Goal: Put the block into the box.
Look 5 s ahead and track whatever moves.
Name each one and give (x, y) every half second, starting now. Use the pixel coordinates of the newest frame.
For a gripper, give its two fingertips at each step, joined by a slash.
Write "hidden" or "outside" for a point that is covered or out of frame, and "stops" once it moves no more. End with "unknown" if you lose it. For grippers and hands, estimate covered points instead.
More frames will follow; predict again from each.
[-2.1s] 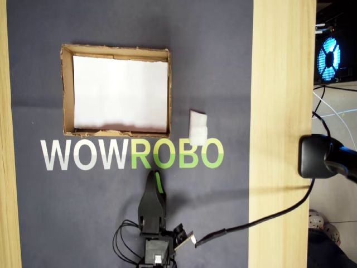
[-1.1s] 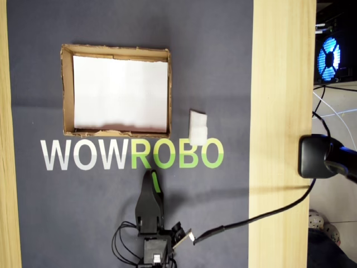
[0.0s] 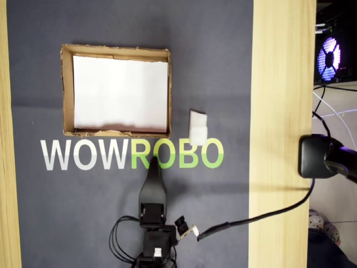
white foam block: (198, 128) (198, 128) (198, 128) (198, 128) (196, 129) (195, 130) (186, 127) (164, 118) (144, 110) (125, 104) (121, 104)
cardboard box with white lining: (116, 91) (116, 91) (116, 91) (116, 91) (116, 91) (116, 91) (114, 91) (108, 89) (104, 89) stops
black robot gripper: (155, 156)/(157, 166) (177, 156)/(164, 163) (192, 146)/(169, 150) (199, 135)/(175, 135) (201, 131)/(179, 132) (203, 127)/(183, 129) (194, 120)/(178, 123) (168, 108)/(162, 114) (145, 98)/(145, 106) (124, 91)/(126, 99) (114, 75)/(119, 98)

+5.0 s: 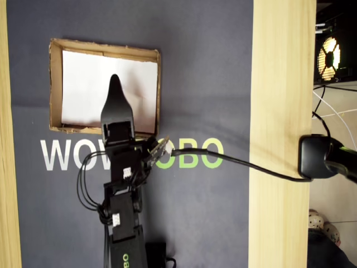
black robot gripper: (114, 75)/(119, 98) (136, 95)/(138, 115) (151, 125)/(151, 142) (157, 150)/(156, 163) (160, 163)/(159, 174) (161, 168)/(160, 172) (162, 173)/(162, 171) (162, 174)/(162, 170) (161, 174)/(161, 170) stops

